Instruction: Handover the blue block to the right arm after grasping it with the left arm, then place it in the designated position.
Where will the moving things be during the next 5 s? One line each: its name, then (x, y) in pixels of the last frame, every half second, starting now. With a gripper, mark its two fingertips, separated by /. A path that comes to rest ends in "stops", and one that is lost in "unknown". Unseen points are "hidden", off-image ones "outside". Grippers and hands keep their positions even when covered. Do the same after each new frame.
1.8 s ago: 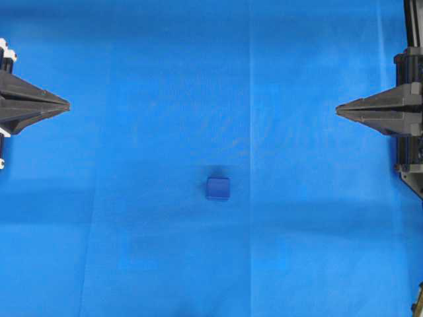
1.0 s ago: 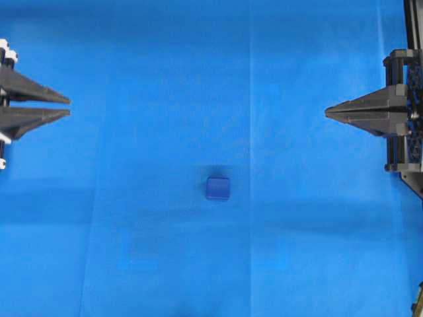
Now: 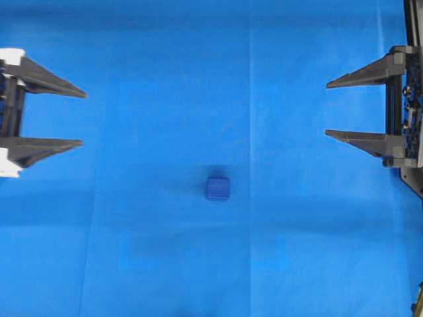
left gripper: (87, 95)/(83, 143) (154, 118)/(149, 165) (219, 132)/(215, 179) (241, 140)/(237, 186) (238, 148)/(234, 192) (233, 151)/(229, 194) (233, 153)/(228, 195) (233, 155)/(228, 196) (232, 158)/(228, 198) (230, 164)/(226, 201) (225, 171)/(222, 204)

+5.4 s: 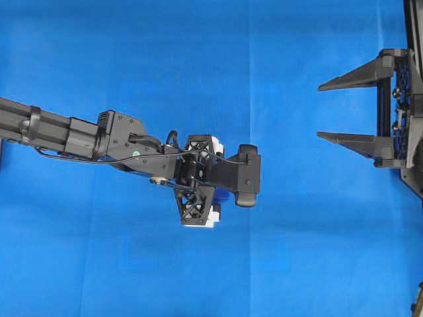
blue block: (218, 188) (217, 187) (217, 185) (221, 175) (223, 165) (224, 161) (224, 160) (220, 159) (213, 155) (205, 146) (194, 136)
left gripper: (223, 174)/(219, 205) (221, 174)/(218, 201) (220, 174)/(217, 197) (225, 162)/(222, 188) (228, 150)/(224, 179) (228, 146)/(225, 176) (229, 145)/(225, 175) (228, 145)/(225, 176) (226, 142)/(223, 175) (216, 132)/(216, 167) (206, 121)/(206, 156)

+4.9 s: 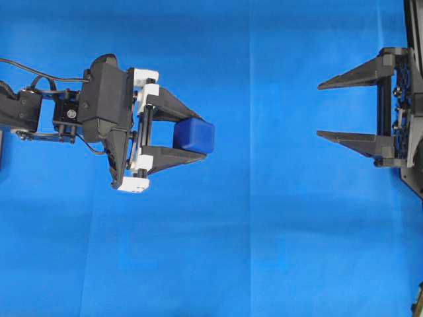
right gripper: (317, 87)/(317, 133) (318, 86)/(317, 133) (320, 98)/(316, 136) (321, 110)/(316, 135) (322, 118)/(315, 134) (322, 118)/(315, 134) (322, 118)/(315, 134) (301, 119)/(298, 135) (241, 121)/(247, 138) (218, 122)/(227, 137) (196, 122)/(208, 135)

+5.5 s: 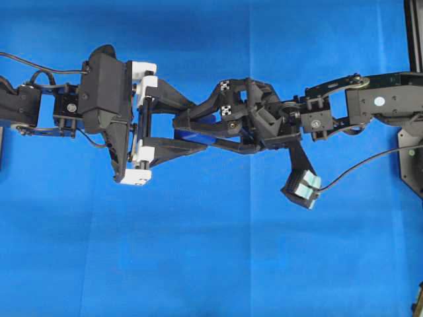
blue block: (195, 129) (196, 129) (196, 128) (207, 127) (253, 123) (281, 122) (279, 125) (280, 122) (280, 120) (280, 119) (282, 117)
left gripper: (207, 113)/(208, 148) (206, 112)/(207, 151) (206, 110)/(206, 153) (204, 109)/(203, 155) (193, 108)/(191, 153) (184, 107)/(182, 152) stops
right gripper: (173, 123)/(188, 134) (174, 122)/(189, 134) (175, 121)/(190, 134) (185, 120)/(201, 133) (233, 112)/(247, 130) (261, 106)/(274, 134) (260, 106)/(271, 144) (262, 103)/(266, 144) (263, 101)/(266, 142) (263, 101)/(265, 142) (266, 98)/(267, 139)

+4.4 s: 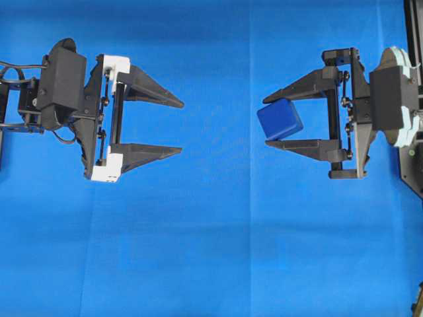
blue block: (280, 120) (281, 117) (289, 115) (292, 118) (281, 127) (269, 136) (241, 164) (229, 178) (220, 182) (217, 184) (213, 187)
right gripper: (262, 101)/(265, 142) (265, 99)/(267, 139) (274, 97)/(274, 136) (279, 101)/(277, 138) (268, 111)/(267, 147) (257, 120)/(257, 156) (229, 150)/(233, 181) (218, 166)/(222, 196) (209, 172)/(213, 200) (207, 171)/(211, 201) (208, 162)/(212, 199)

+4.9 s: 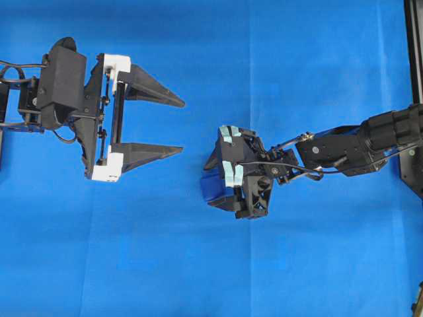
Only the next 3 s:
right gripper: (204, 168)/(208, 203) (224, 142)/(226, 182) (244, 116)/(245, 160) (258, 103)/(258, 149) (267, 98)/(267, 145) (266, 96)/(268, 144) (266, 95)/(268, 142)

